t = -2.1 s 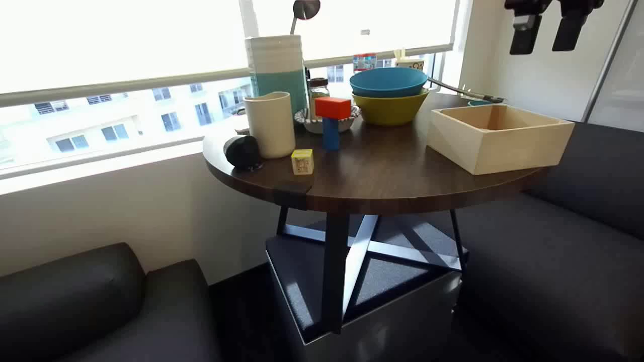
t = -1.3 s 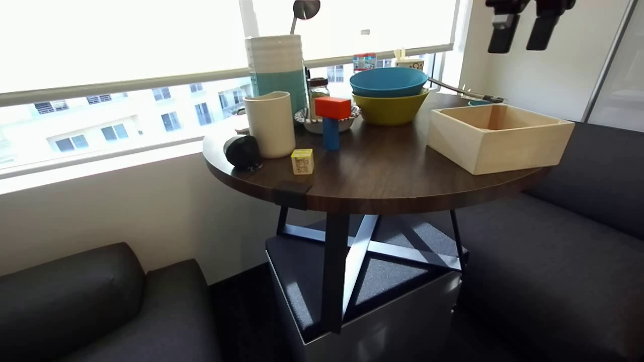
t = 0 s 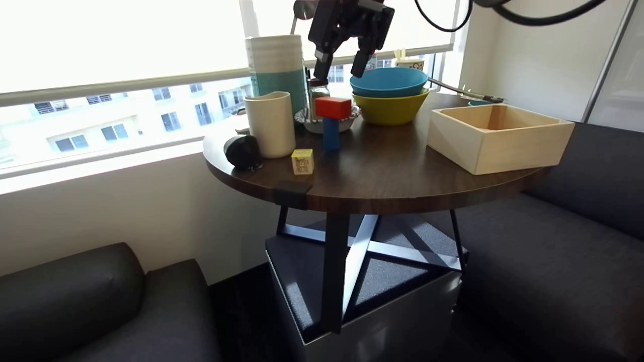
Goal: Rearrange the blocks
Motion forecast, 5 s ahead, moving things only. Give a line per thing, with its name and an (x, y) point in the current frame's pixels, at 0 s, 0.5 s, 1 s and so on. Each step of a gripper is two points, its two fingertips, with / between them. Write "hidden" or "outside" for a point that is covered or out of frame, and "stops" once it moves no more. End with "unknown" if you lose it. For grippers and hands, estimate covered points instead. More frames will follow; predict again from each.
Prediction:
red rectangular block: (333, 108) (333, 108) (333, 108) (335, 105) (336, 84) (362, 104) (383, 123) (374, 140) (368, 152) stops
gripper: (355, 74)/(321, 77) (347, 86)/(316, 94) (345, 97)/(319, 105) (338, 103)/(326, 107) (338, 82)/(328, 85) (375, 102)/(365, 104) (386, 119)/(377, 122) (375, 138)/(366, 142) (370, 149)/(360, 153) (373, 140)/(355, 148) (355, 102)/(327, 108)

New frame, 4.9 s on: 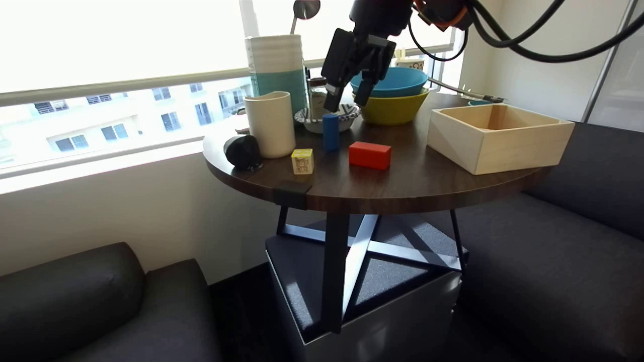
blue cylinder block: (331, 132) (331, 132) (332, 131) (332, 130) (331, 120) (343, 110) (355, 113) (366, 120) (368, 127) stops
gripper: (358, 104)/(331, 110) (346, 108)/(317, 115) (341, 117)/(316, 125) (333, 124)/(322, 127) (332, 113)/(322, 116) (342, 100)/(331, 103) (355, 105)/(345, 109) (366, 111)/(356, 116) (367, 119)/(358, 124) (371, 115)/(356, 124) (386, 96)/(362, 106)

